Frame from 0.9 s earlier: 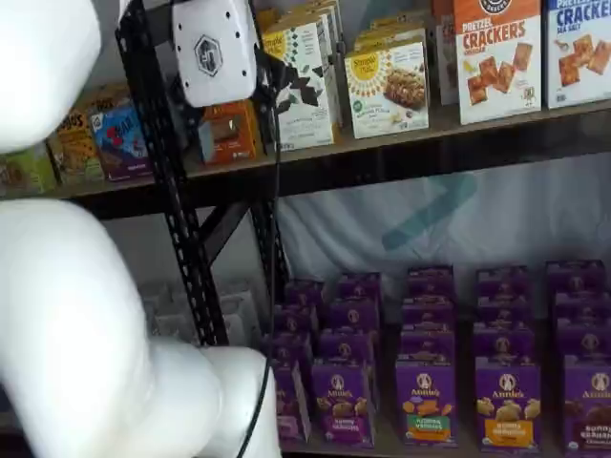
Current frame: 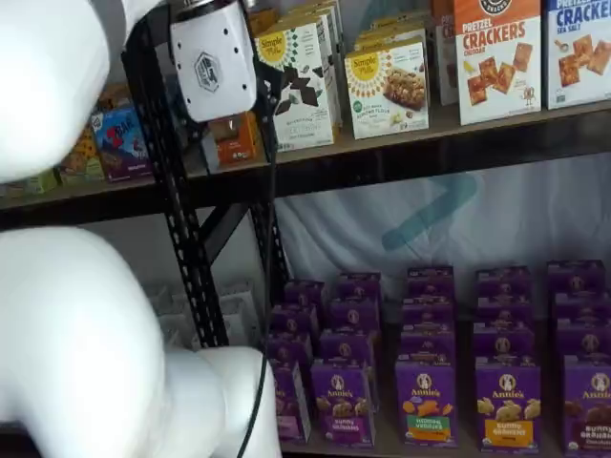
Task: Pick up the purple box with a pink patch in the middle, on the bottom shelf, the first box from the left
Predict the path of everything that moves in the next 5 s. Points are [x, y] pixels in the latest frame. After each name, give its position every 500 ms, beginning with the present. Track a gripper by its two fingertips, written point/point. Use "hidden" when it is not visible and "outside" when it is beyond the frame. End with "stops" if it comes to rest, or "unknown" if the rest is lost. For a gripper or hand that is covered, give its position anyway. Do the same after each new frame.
gripper: [214, 164]/[267, 155] [220, 205]/[270, 198] [230, 251]/[277, 248] [248, 283]/[292, 279] [259, 305]/[301, 302] [263, 334]/[303, 332] [268, 367]/[306, 365] [269, 385]/[306, 387] [275, 396]/[311, 397] [271, 392]/[306, 394] [269, 382]/[302, 384]

